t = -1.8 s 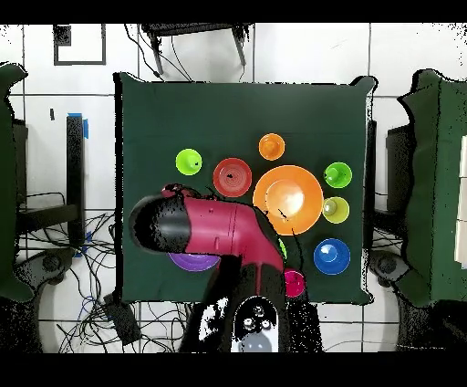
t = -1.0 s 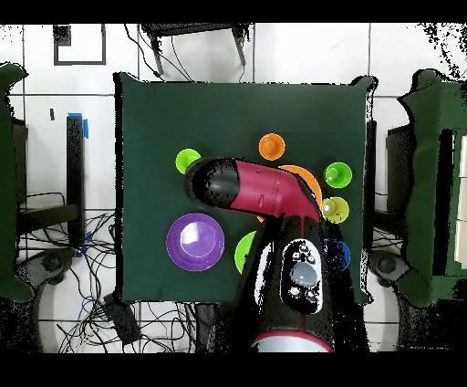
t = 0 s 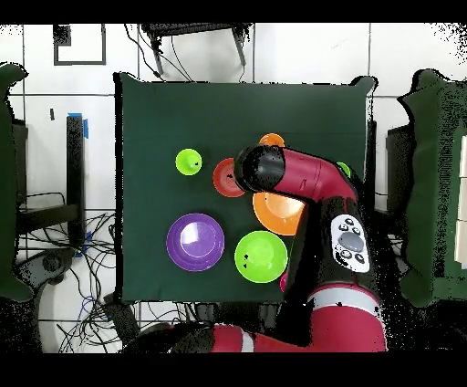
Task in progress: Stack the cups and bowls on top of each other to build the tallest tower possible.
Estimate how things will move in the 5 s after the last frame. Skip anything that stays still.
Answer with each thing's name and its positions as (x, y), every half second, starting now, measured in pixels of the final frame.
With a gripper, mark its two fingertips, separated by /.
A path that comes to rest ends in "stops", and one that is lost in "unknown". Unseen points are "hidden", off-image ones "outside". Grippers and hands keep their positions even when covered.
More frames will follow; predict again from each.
gripper: (257, 159)/(270, 165) (254, 162)/(267, 168) (249, 165)/(262, 170) (248, 166)/(262, 170) (252, 165)/(265, 170) (252, 165)/(265, 170) (250, 169)/(264, 174) (255, 173)/(268, 178) (263, 177)/(276, 181) stops

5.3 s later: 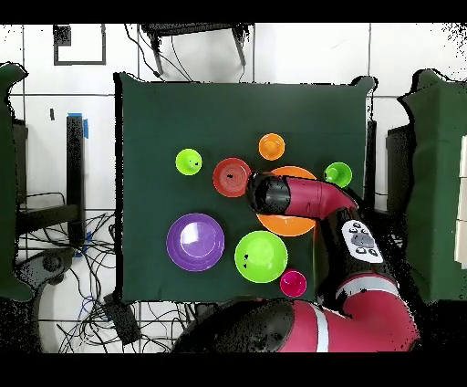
gripper: (261, 179)/(274, 183) (262, 177)/(275, 182) (263, 176)/(276, 180) (261, 178)/(274, 183) (261, 178)/(274, 183) (262, 179)/(271, 182) (266, 180)/(266, 180) (266, 180)/(266, 180) (265, 182)/(265, 182) (261, 187)/(261, 187) (260, 192)/(260, 192)

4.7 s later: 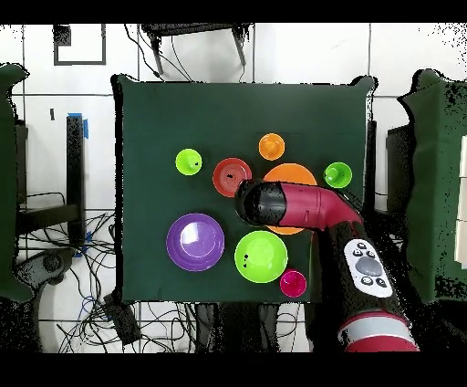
large orange bowl: (287, 199) (281, 199) (273, 194) (266, 182) (257, 153) (242, 124) (220, 105) (196, 90) (178, 84) (165, 87) (157, 94)
gripper: (261, 190)/(261, 190) (259, 191)/(259, 191) (254, 185)/(254, 185) (244, 175)/(244, 175) (236, 143)/(236, 143) (225, 109)/(225, 109) (200, 88)/(200, 88) (178, 69)/(178, 69) (163, 57)/(163, 57) (152, 65)/(152, 65) (143, 76)/(143, 76)

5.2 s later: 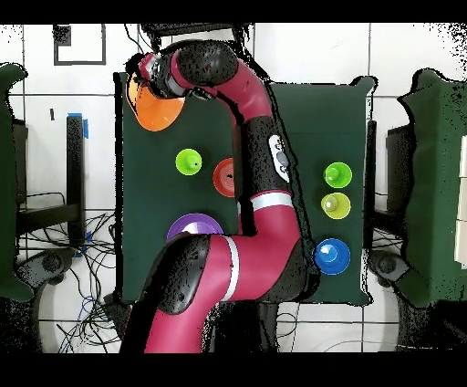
large orange bowl: (155, 97) (156, 99) (160, 100) (163, 104) (152, 113) (135, 125) (133, 142) (127, 156) (111, 173) (85, 183) (85, 175)
gripper: (140, 80)/(140, 80) (143, 86)/(143, 86) (153, 83)/(153, 83) (156, 87)/(156, 87) (142, 100)/(142, 100) (128, 112)/(128, 112) (129, 127)/(129, 127) (128, 148)/(128, 148) (107, 169)/(107, 169) (74, 181)/(74, 181) (76, 169)/(76, 169)

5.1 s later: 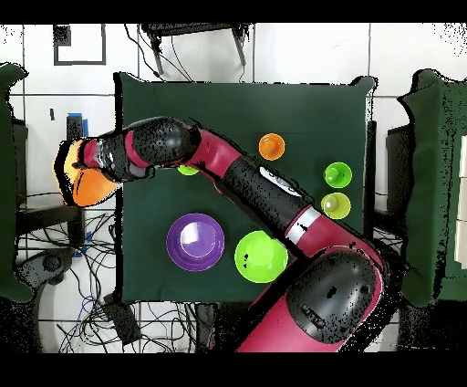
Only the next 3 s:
large orange bowl: (86, 172) (99, 156) (107, 143) (117, 137) (128, 133) (135, 128) (136, 123)
gripper: (79, 165)/(79, 165) (93, 150)/(93, 150) (100, 136)/(100, 136) (110, 128)/(110, 128) (122, 122)/(122, 122) (132, 120)/(132, 120) (133, 114)/(133, 114)

